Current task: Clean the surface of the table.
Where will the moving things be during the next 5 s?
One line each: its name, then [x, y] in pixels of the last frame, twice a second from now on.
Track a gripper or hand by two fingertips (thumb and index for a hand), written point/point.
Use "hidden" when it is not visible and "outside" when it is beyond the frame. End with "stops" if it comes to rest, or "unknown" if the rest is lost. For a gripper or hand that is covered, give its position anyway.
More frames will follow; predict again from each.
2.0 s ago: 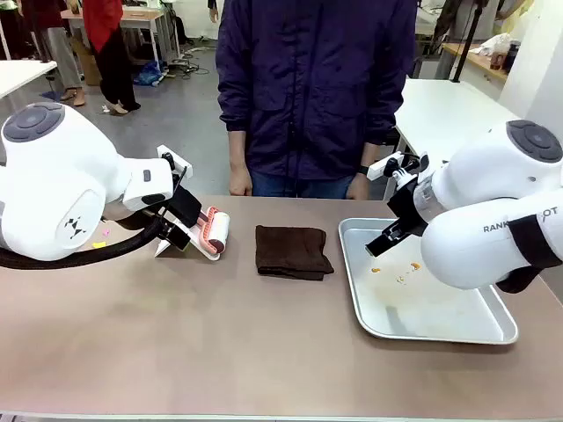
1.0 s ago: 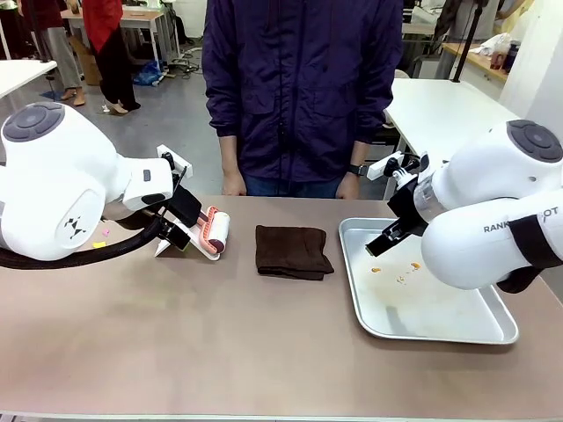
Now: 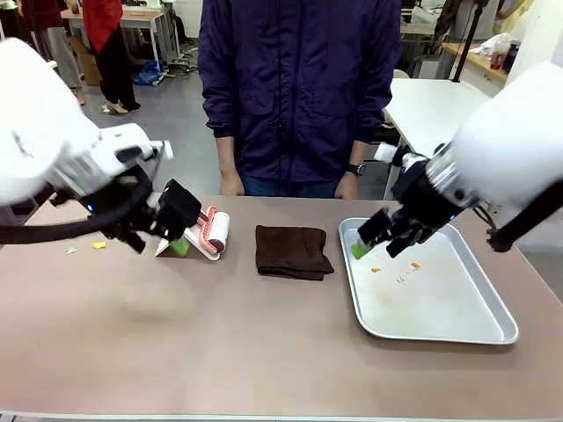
robot's left gripper: [183, 254]/[145, 251] [112, 147]/[99, 182] outside outside outside outside [36, 135]/[16, 170] [127, 153]/[99, 178] [170, 173]/[142, 196] [179, 183]/[150, 204] [193, 191]/[165, 211]
robot's right gripper: [388, 254]/[355, 254] [445, 200]/[429, 168] outside outside outside outside [495, 176]/[470, 148] [397, 196]/[360, 191] [365, 218]/[329, 217] [363, 221]/[328, 220] [351, 236]/[315, 231]

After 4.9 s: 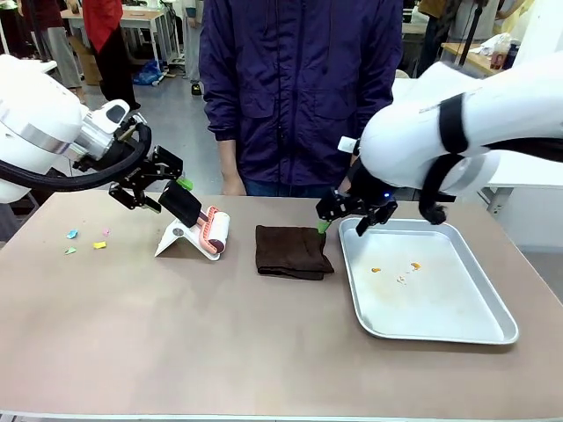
pink lint roller with black handle: [199, 218] [199, 218] [199, 218] [199, 218] [199, 218] [200, 218] [200, 206] [186, 180] [99, 187] [19, 209] [9, 213]
dark brown cloth: [293, 252] [293, 252] [293, 252] [293, 252] [292, 252] [291, 252] [291, 249] [313, 222] [374, 196] [505, 201] [529, 220]
robot's left gripper: [191, 190]/[163, 210] [194, 192]/[167, 211] [191, 192]/[164, 211] [188, 195]/[168, 209] [187, 197]/[175, 206] [187, 197]/[181, 202] [188, 194]/[182, 199] [168, 161]/[163, 168] [72, 164]/[72, 174] outside outside
robot's right gripper: [356, 233]/[321, 229] [333, 241]/[297, 233] [327, 247]/[292, 240] [320, 251]/[295, 246] [313, 252]/[301, 250] [307, 251]/[303, 251] [307, 249]/[303, 249] [310, 204]/[307, 202] [373, 176]/[373, 172] [508, 178]/[511, 174] outside

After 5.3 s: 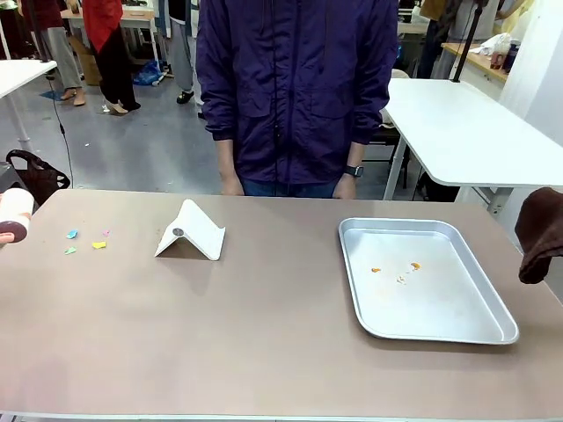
pink lint roller with black handle: [4, 215] [5, 218] [5, 218] [5, 218] [5, 219] [6, 222] [11, 230] [16, 244] [26, 247] [33, 245] [45, 237]
hand on the left: [243, 197]/[237, 205] [243, 197]/[237, 205] [246, 192]/[240, 198] [202, 181]/[182, 189] [155, 173]/[120, 183] [150, 174]/[115, 185] [149, 175]/[114, 186] [148, 176]/[113, 186] [147, 177]/[113, 188] [147, 178]/[113, 189] [213, 181]/[209, 189]
robot's left gripper: outside outside outside outside outside outside outside outside outside outside [11, 226]/[6, 235]

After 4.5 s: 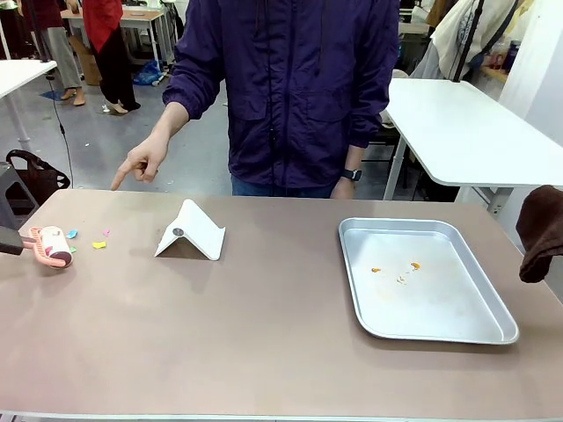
pink lint roller with black handle: [33, 245] [45, 237] [68, 231] [94, 226] [97, 215] [62, 203] [16, 208] [3, 222] stops
dark brown cloth: [545, 229] [545, 229] [545, 229] [545, 229] [545, 229] [545, 229] [545, 229] [545, 229] [545, 229] [540, 230] [532, 232]
blue paper scrap: [72, 234] hidden hidden [142, 214] [138, 207] [110, 188] [47, 192] [20, 208] [28, 207] stops
yellow paper scrap: [99, 244] [99, 244] [114, 239] [133, 232] [132, 215] [89, 196] [51, 186] hidden hidden hidden hidden
pink paper scrap: [106, 233] [106, 233] [118, 228] [132, 222] [127, 208] [86, 187] [53, 175] hidden hidden hidden hidden
hand on the left: [147, 178]/[113, 189] [213, 181]/[209, 189] [217, 192]/[216, 199] [206, 204]/[202, 211] [206, 202]/[200, 209] [221, 197]/[215, 205] [241, 197]/[234, 206] [243, 197]/[237, 206] [242, 198]/[236, 207] [242, 197]/[236, 206] [239, 196]/[232, 204]
robot's left gripper: outside [11, 226]/[6, 235] [45, 215]/[41, 224] [80, 213]/[76, 221] [80, 209]/[76, 217] [36, 179]/[36, 188] outside outside outside stops
robot's right gripper: outside outside outside outside outside outside outside outside outside outside [546, 209]/[549, 205]

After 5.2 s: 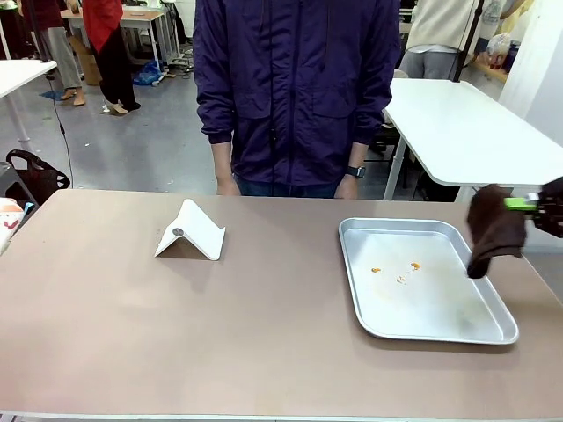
dark brown cloth: [495, 228] [457, 240] [435, 261] [425, 263] [404, 267] [384, 273] [394, 273] [412, 271] [427, 269] [428, 261] [401, 219]
hand on the left: [239, 196]/[232, 204] [239, 196]/[231, 204] [243, 197]/[236, 205] [246, 196]/[240, 204] [253, 196]/[246, 203] [260, 196]/[252, 203] [256, 196]/[249, 204] [249, 197]/[242, 204] stops
hand on the right: [335, 200]/[341, 207] [336, 197]/[343, 204] [335, 198]/[341, 206] [338, 199]/[344, 207] [343, 200]/[349, 208] [349, 200]/[355, 208] [346, 200]/[352, 208] [339, 200]/[345, 208] stops
robot's right gripper: [508, 209]/[510, 205] [457, 223]/[454, 220] [439, 247]/[436, 245] [415, 261]/[413, 259] [399, 262]/[397, 260] [372, 270]/[369, 269] [366, 274]/[363, 272] [389, 271]/[386, 269] [432, 265]/[429, 263] [427, 243]/[425, 240] [419, 194]/[420, 190]

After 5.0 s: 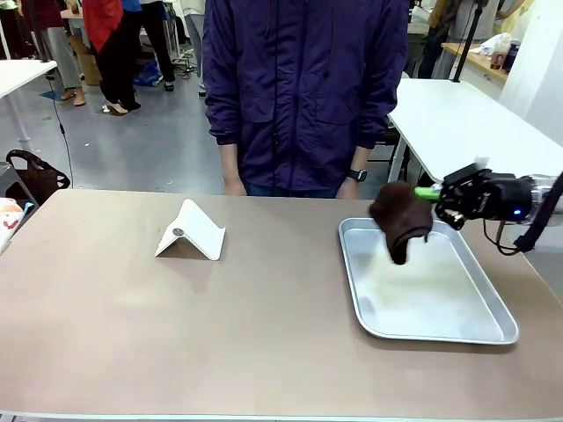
pink lint roller with black handle: [4, 223] [4, 223] [4, 223] [4, 223] [4, 223] [4, 222] [4, 220] [14, 183] [92, 196] [170, 208] [201, 213]
dark brown cloth: [401, 219] [526, 181] hidden hidden hidden hidden hidden [540, 180] [449, 209] [358, 238] [324, 252]
blue paper scrap: [28, 207] [28, 207] [28, 207] [28, 207] [28, 207] [27, 206] [24, 204] [60, 158] hidden hidden hidden
green paper scrap: hidden [6, 249] [6, 251] [7, 262] [6, 263] [5, 263] [2, 263] hidden hidden hidden hidden
yellow paper scrap: hidden hidden hidden hidden hidden hidden hidden [9, 169] [100, 190] [191, 211] [227, 219]
pink paper scrap: hidden hidden hidden hidden hidden hidden hidden [9, 156] [98, 178] [188, 200] [223, 209]
robot's left gripper: outside outside outside outside outside outside outside outside [103, 131]/[99, 142] [177, 182]/[171, 189] [189, 189]/[182, 194]
robot's right gripper: [419, 194]/[420, 190] [538, 152]/[544, 147] outside outside outside outside outside [545, 151]/[550, 146] [379, 146]/[380, 142] [327, 200]/[326, 197] [322, 245]/[321, 242]

